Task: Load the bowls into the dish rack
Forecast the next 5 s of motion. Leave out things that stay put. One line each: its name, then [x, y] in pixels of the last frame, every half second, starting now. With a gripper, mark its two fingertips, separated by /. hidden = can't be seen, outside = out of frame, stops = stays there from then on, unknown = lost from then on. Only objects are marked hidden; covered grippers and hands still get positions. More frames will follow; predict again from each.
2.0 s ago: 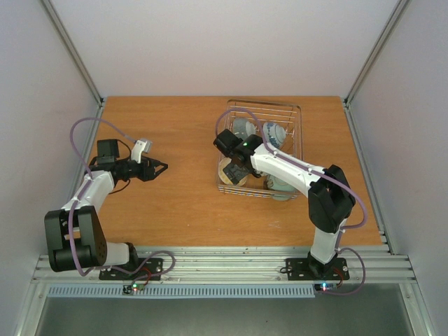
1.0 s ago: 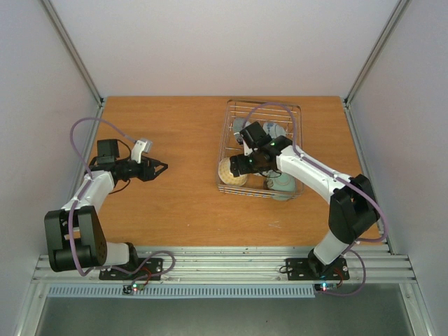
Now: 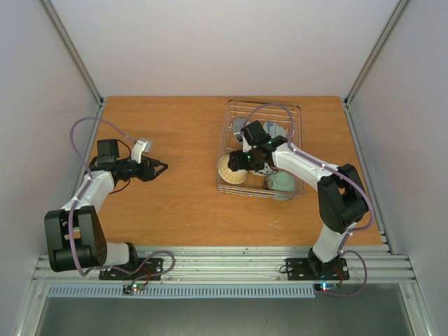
robot's right gripper: [229, 167]/[243, 158] [231, 164]/[241, 157] [237, 163]/[241, 160] [235, 166]/[247, 158] [229, 169]/[247, 157] [228, 168]/[245, 157] [232, 162]/[242, 156] [232, 162]/[243, 155] [235, 166]/[240, 162] [232, 169]/[248, 158] [227, 172]/[244, 159]

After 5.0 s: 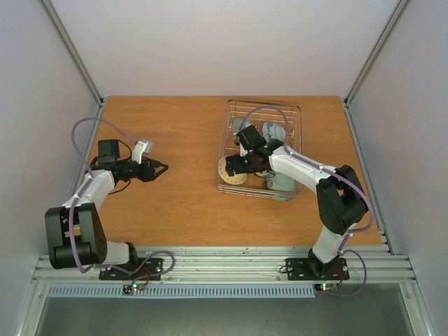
yellow checked bowl: [233, 170] [231, 166] [230, 165] [231, 163] [231, 162] [230, 159] [227, 155] stops
robot's right gripper: [227, 172]/[244, 159] [224, 169]/[241, 155] [224, 167]/[241, 153] [225, 165]/[241, 153] [226, 162]/[239, 152] [226, 158]/[238, 148] [223, 156]/[238, 145] [224, 154]/[237, 144] [223, 151]/[237, 142] [225, 148]/[237, 140] [225, 147]/[237, 139]

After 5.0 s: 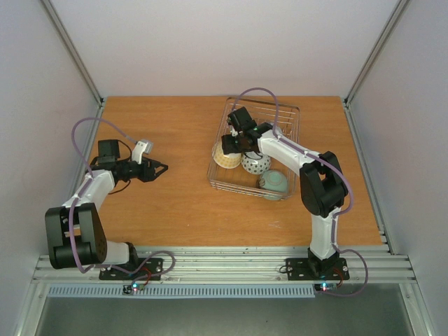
yellow checked bowl: [227, 154] [227, 154] [227, 154] [227, 154] [229, 157] [230, 159] [229, 162] [231, 168] [229, 172] stops
robot's right gripper: [225, 147]/[237, 139] [224, 147]/[236, 139] [224, 147]/[235, 140] [224, 147]/[235, 140] [228, 148]/[238, 142] [233, 152]/[236, 150] [236, 159]/[239, 156] [243, 165]/[246, 162] [241, 171]/[244, 168] [237, 170]/[240, 167] [233, 168]/[242, 159]

